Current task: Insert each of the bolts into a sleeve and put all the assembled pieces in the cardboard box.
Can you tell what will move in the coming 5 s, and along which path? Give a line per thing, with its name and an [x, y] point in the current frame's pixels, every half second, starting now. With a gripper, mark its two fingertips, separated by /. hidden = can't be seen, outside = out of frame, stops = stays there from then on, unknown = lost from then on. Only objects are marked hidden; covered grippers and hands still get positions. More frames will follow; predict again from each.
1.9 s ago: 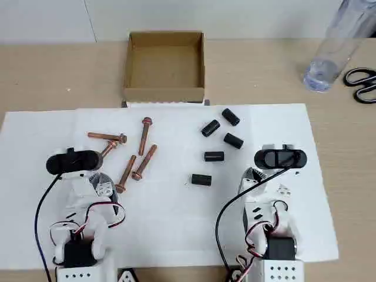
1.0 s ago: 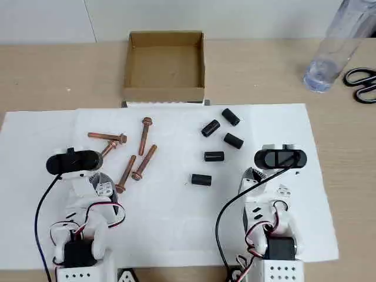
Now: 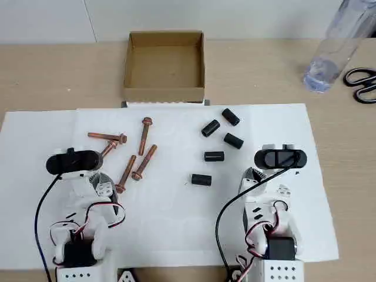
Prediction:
left gripper: [89, 166]/[94, 166] [89, 166]/[94, 166] [89, 166]/[94, 166] [89, 166]/[94, 166] [89, 166]/[94, 166] [89, 166]/[94, 166] [85, 166]/[90, 166] [91, 154]/[97, 154] [96, 141]/[104, 142] [101, 142]/[110, 143] [104, 144]/[115, 146]
right gripper: [251, 168]/[257, 168] [244, 169]/[250, 169] [238, 169]/[243, 169] [244, 156]/[249, 156] [265, 134]/[270, 134] [274, 140]/[279, 141] [274, 139]/[279, 140] [267, 142]/[271, 139] [260, 144]/[264, 138] [244, 144]/[250, 134] [233, 145]/[240, 132]

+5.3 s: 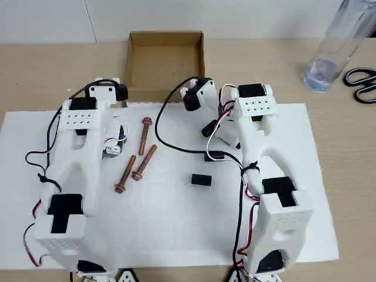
black sleeve: [233, 140] [233, 140] hidden hidden hidden hidden hidden [270, 150] [269, 166] [269, 174] [269, 175]
left gripper: [105, 145]/[116, 146] [105, 145]/[116, 146] [105, 145]/[116, 146] [105, 145]/[116, 146] [105, 145]/[116, 146] [105, 146]/[117, 147] [111, 135]/[123, 136] [122, 119]/[134, 121] [132, 120]/[144, 121] [139, 119]/[152, 121] [139, 121]/[153, 123]
right gripper: [231, 146]/[239, 133] [231, 146]/[238, 133] [230, 149]/[238, 135] [230, 147]/[237, 135] [231, 147]/[236, 137] [231, 146]/[236, 136] [245, 148]/[250, 138] [265, 154]/[270, 144] [265, 169]/[269, 159] [264, 177]/[269, 167] [264, 178]/[269, 167]

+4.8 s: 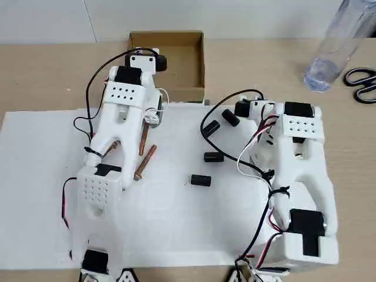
black sleeve: [269, 175] [269, 175] [269, 175] [269, 175] [269, 176] hidden [268, 163] [272, 167] [247, 170] [223, 173] [202, 177]
copper bolt: [145, 136] [145, 136] [145, 136] [145, 136] [145, 136] [145, 122] [137, 119] [121, 109] [123, 124] [125, 140] [130, 154]
left gripper: [140, 119]/[153, 121] [138, 125]/[151, 126] [138, 126]/[151, 127] [139, 126]/[150, 127] [143, 126]/[150, 127] [143, 111]/[150, 112] [135, 107]/[142, 108] [116, 98]/[126, 99] [115, 114]/[125, 112] [114, 129]/[125, 126] [117, 142]/[128, 139]
right gripper: [264, 178]/[269, 167] [264, 178]/[269, 167] [264, 178]/[269, 167] [264, 178]/[269, 168] [264, 180]/[269, 169] [255, 170]/[264, 162] [263, 168]/[275, 162] [265, 172]/[279, 168] [240, 175]/[254, 170] [216, 178]/[229, 171] [195, 182]/[208, 174]

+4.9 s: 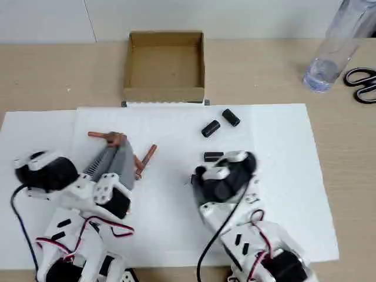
black sleeve: [203, 176] [194, 183] [186, 191] [180, 195] [179, 195] [180, 195] [180, 194] hidden hidden [187, 197] [208, 179]
copper bolt: [127, 152] [144, 160] [162, 167] [165, 168] [164, 169] [167, 174] [171, 182] [176, 190] [184, 193] [188, 191] [209, 176]
left gripper: [113, 141]/[125, 137] [130, 148]/[144, 145] [147, 155]/[163, 153] [151, 156]/[167, 154] [150, 157]/[166, 155] [154, 161]/[170, 160] [159, 170]/[175, 169] [165, 180]/[180, 182] [166, 180]/[184, 191] [152, 171]/[165, 178] [117, 158]/[122, 159]
right gripper: [196, 180]/[210, 173] [188, 188]/[201, 180] [179, 196]/[192, 187] [173, 201]/[187, 192] [173, 201]/[186, 192] [173, 200]/[187, 191] [174, 200]/[187, 191] [177, 201]/[190, 193] [181, 201]/[194, 193] [183, 200]/[196, 191] [203, 183]/[216, 177]

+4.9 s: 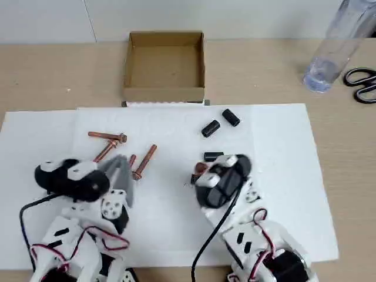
black sleeve: [203, 181] [228, 173] [244, 159] [240, 124] [221, 72] [193, 45] [186, 57] hidden hidden hidden [196, 80]
copper bolt: [204, 178] [228, 170] [244, 157] [240, 121] [221, 70] [193, 42] [186, 55] hidden [195, 73] stops
left gripper: [119, 156]/[125, 157] [106, 165]/[111, 166] [98, 171]/[103, 171] stops
right gripper: [198, 186]/[211, 178] [221, 174]/[236, 171] [235, 159]/[251, 158] [231, 126]/[246, 124] [213, 77]/[228, 74] [187, 49]/[200, 46] [181, 61]/[193, 58] [186, 70]/[198, 68] [190, 79]/[206, 78] [195, 92]/[211, 94] [200, 107]/[216, 112]

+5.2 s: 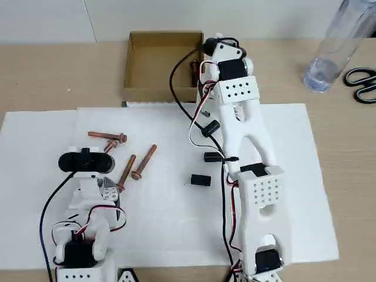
black sleeve: [210, 128] [210, 128] [210, 128] [210, 128] [210, 129] [211, 129] [220, 131] [239, 135] [258, 139] [283, 174] [294, 193]
left gripper: [98, 171]/[103, 171] [98, 171]/[103, 171] [98, 171]/[103, 171] [98, 171]/[103, 171] [98, 171]/[103, 171] [98, 171]/[103, 171] [95, 167]/[100, 167] [86, 155]/[93, 155] [78, 144]/[87, 144] [85, 140]/[92, 142] [87, 141]/[95, 146]
right gripper: [203, 113]/[218, 119] [201, 117]/[217, 124] [199, 121]/[216, 130] [203, 121]/[218, 131] [205, 122]/[217, 133] [207, 123]/[217, 132] [216, 125]/[225, 133] [235, 128]/[245, 136] [254, 132]/[264, 139] [279, 166]/[290, 173] [289, 186]/[301, 192]

